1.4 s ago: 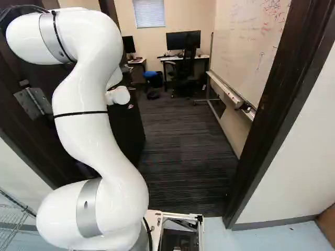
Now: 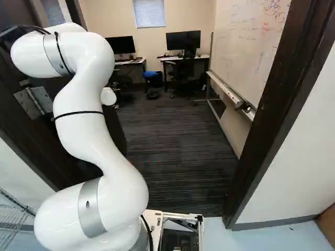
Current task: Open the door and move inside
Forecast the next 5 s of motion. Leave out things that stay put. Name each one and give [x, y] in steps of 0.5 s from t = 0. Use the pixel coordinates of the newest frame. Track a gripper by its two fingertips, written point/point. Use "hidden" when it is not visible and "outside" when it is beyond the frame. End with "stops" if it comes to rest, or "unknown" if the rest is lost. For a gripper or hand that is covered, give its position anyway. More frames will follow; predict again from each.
dark brown wooden door: [72, 92] [69, 93] [66, 94] stops
black two-finger gripper: [110, 79]/[118, 89] [110, 79]/[118, 89] [110, 79]/[118, 89] [112, 79]/[121, 88] [117, 78]/[127, 87] [123, 78]/[132, 86] [128, 77]/[138, 86] [135, 77]/[145, 87] [143, 78]/[153, 89] [152, 79]/[161, 91] [159, 80]/[168, 93]

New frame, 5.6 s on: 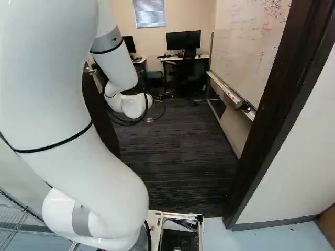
dark brown wooden door: [64, 94] [64, 94] [64, 94] [64, 94] [64, 94] [64, 94] [60, 98] [53, 104] [46, 113] [38, 122] [31, 134]
black two-finger gripper: [162, 81]/[172, 95] [163, 83]/[174, 97] [162, 90]/[173, 106] [161, 98]/[171, 115] [160, 103]/[170, 121] stops

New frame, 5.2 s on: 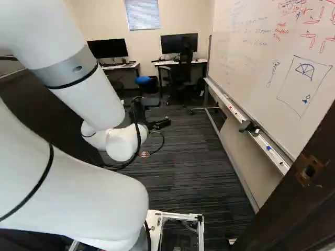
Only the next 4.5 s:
dark brown wooden door: [27, 140] [19, 157] hidden hidden hidden hidden hidden hidden hidden hidden

